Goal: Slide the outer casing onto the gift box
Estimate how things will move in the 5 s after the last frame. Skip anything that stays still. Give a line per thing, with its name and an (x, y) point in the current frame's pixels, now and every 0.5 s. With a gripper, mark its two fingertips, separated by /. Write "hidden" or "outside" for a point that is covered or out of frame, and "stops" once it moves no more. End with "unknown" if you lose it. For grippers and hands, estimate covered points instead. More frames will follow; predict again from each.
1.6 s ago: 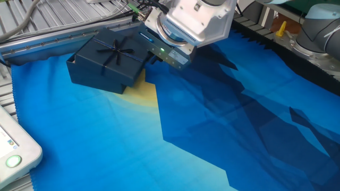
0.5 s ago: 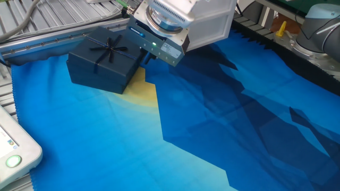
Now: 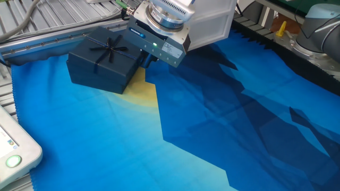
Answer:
robot gripper with black fingers: (142, 65)/(146, 67) (138, 63)/(142, 65) (136, 62)/(140, 64) (137, 62)/(141, 64) (139, 62)/(142, 64) (139, 66)/(143, 68) (138, 69)/(142, 72) (135, 66)/(139, 68) (132, 63)/(136, 65) (131, 62)/(135, 64) (131, 60)/(135, 62)

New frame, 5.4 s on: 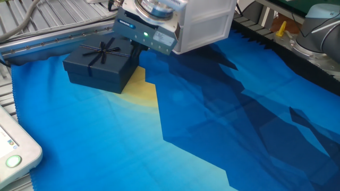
robot gripper with black fingers: (131, 56)/(135, 58) (122, 55)/(126, 57) (113, 54)/(117, 56) (107, 54)/(112, 56) (107, 56)/(112, 58) (108, 56)/(112, 57) (119, 52)/(123, 54) (151, 58)/(155, 59) (165, 62)/(170, 63) (168, 77)/(172, 79) (158, 89)/(161, 92)

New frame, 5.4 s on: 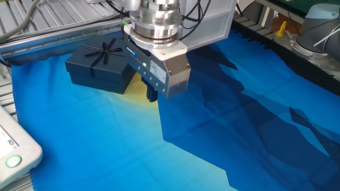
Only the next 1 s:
robot gripper with black fingers: (149, 99)/(153, 101) (168, 70)/(172, 72) (177, 64)/(182, 66)

